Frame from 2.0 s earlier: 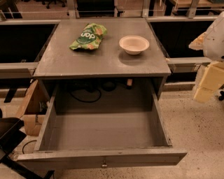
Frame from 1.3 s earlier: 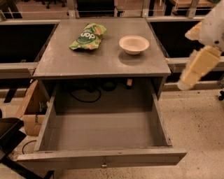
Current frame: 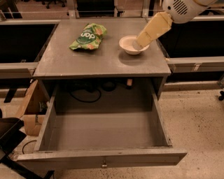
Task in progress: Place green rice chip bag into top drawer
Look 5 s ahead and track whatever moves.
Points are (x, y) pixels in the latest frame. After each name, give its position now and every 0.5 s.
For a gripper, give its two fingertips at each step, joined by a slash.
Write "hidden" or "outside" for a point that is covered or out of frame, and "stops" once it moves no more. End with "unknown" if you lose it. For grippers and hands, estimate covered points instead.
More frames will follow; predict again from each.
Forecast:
robot gripper with yellow fingers: (136, 47)/(163, 4) (125, 38)/(153, 4) (111, 28)/(142, 3) (96, 16)/(129, 2) (91, 10)/(125, 3) (88, 13)/(123, 9) (81, 20)/(118, 16) (76, 26)/(111, 23) (74, 32)/(106, 29) (79, 35)/(97, 32) (83, 33)/(95, 30)

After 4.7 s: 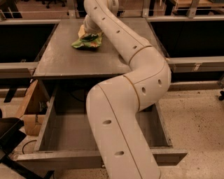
green rice chip bag: (90, 36) (93, 32) (96, 28) (103, 16) (127, 1) (161, 1) (175, 23) (176, 49) (173, 55) (169, 62) (159, 75)
robot gripper with yellow fingers: (81, 36)/(94, 33) (85, 32)/(96, 29) (89, 27)/(99, 24) (98, 14)/(106, 12) outside outside outside (168, 47)/(174, 44) (164, 53)/(170, 50) (160, 62)/(166, 58) (151, 74)/(157, 71)

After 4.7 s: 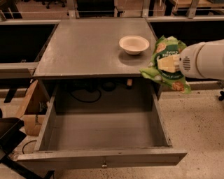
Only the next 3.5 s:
green rice chip bag: (167, 65) (155, 80) (143, 95) (135, 104) (136, 104) (137, 112) (137, 120) (137, 120)
robot gripper with yellow fingers: (159, 64)/(165, 61) (147, 79)/(153, 76) (135, 94)/(141, 90) (128, 104)/(133, 100) (128, 104)/(134, 99) (125, 106)/(140, 96) (121, 110)/(146, 93) (121, 110)/(148, 93)

